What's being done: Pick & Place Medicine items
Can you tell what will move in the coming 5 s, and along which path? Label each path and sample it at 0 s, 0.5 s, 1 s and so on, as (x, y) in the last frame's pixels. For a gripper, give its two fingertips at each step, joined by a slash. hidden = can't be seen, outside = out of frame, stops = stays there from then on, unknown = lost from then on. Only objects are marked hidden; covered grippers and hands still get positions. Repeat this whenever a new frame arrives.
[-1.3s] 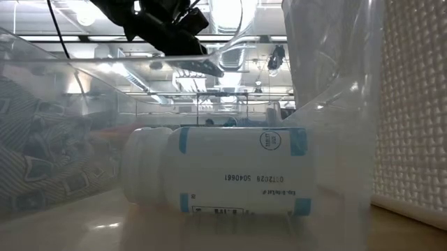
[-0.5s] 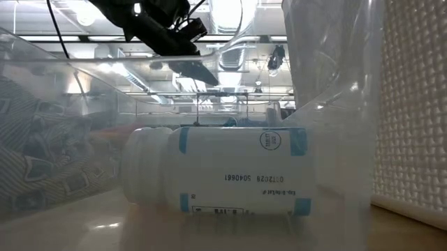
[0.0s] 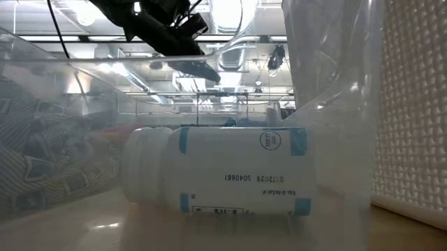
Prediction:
robot's left gripper: (220, 79)/(219, 80) (222, 77)/(219, 78) (227, 71)/(223, 71) (236, 75)/(234, 77) (255, 97)/(254, 100) (259, 108)/(259, 112) (258, 125)/(259, 130) (249, 128)/(249, 131) (249, 133)/(247, 133) (245, 141)/(243, 138) (240, 144)/(239, 140)

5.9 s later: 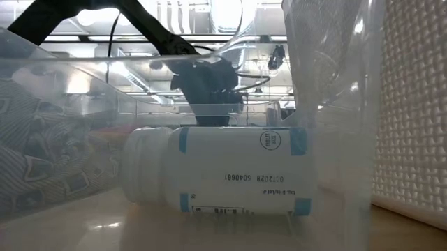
dark blue cloth: hidden hidden hidden hidden hidden (223, 122) (204, 116) (184, 111) (185, 105) (210, 101) (236, 107)
robot's left gripper: (231, 158)/(232, 154) (230, 160)/(230, 158) (229, 160)/(229, 159) (230, 160)/(230, 160) (233, 140)/(233, 140) (213, 106)/(213, 106) (186, 80)/(186, 80) (165, 85)/(165, 86) (175, 69)/(175, 69) (210, 66)/(210, 66) (254, 80)/(254, 79)

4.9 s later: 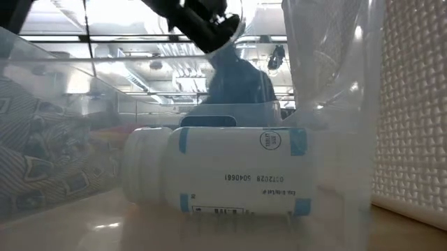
dark blue cloth: (236, 101) (234, 129) (232, 130) (232, 130) (233, 129) (234, 127) (234, 126) (234, 126) (234, 126) (234, 128) (235, 130)
robot's left gripper: (247, 74)/(247, 74) (266, 115)/(266, 115) (265, 130)/(265, 129) (263, 131)/(265, 130) (262, 122)/(265, 117) (256, 103)/(257, 97) (252, 95)/(251, 89) (266, 80)/(266, 77) (255, 111)/(256, 109) (248, 130)/(250, 125) (245, 141)/(246, 138)

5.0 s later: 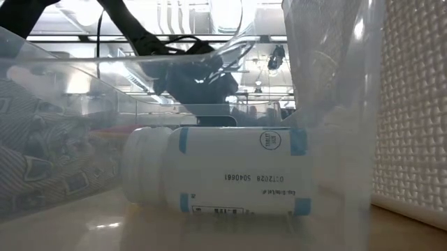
dark blue cloth: (235, 130) (235, 131) (237, 132) (237, 132) (237, 132) (238, 132) (239, 130) (234, 114) (234, 100) (239, 84) (245, 69)
robot's left gripper: (245, 141)/(246, 138) (238, 149)/(239, 147) (244, 173)/(248, 172) (242, 174)/(245, 174) (241, 174)/(242, 174) (240, 170)/(240, 170) (229, 143)/(230, 144) (227, 95)/(227, 95) (226, 70)/(226, 71) (231, 40)/(232, 41) (235, 16)/(235, 17)

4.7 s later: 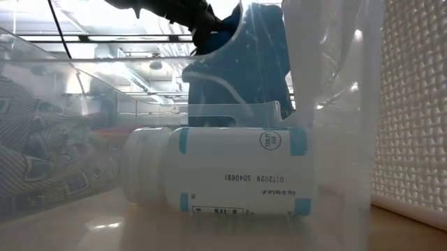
dark blue cloth: (241, 77) (248, 63) (251, 56) (243, 44) (255, 34) (268, 29) (271, 33) (277, 39) (287, 45) stops
robot's left gripper: (233, 31)/(233, 32) outside outside outside outside outside outside outside outside outside outside

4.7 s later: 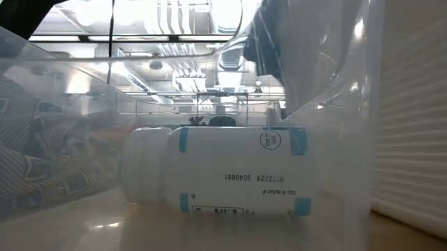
robot's left gripper: outside outside outside outside outside outside (221, 24)/(206, 18) (214, 30)/(203, 24) (215, 57)/(207, 43) (238, 53)/(237, 36) (245, 41)/(242, 24)

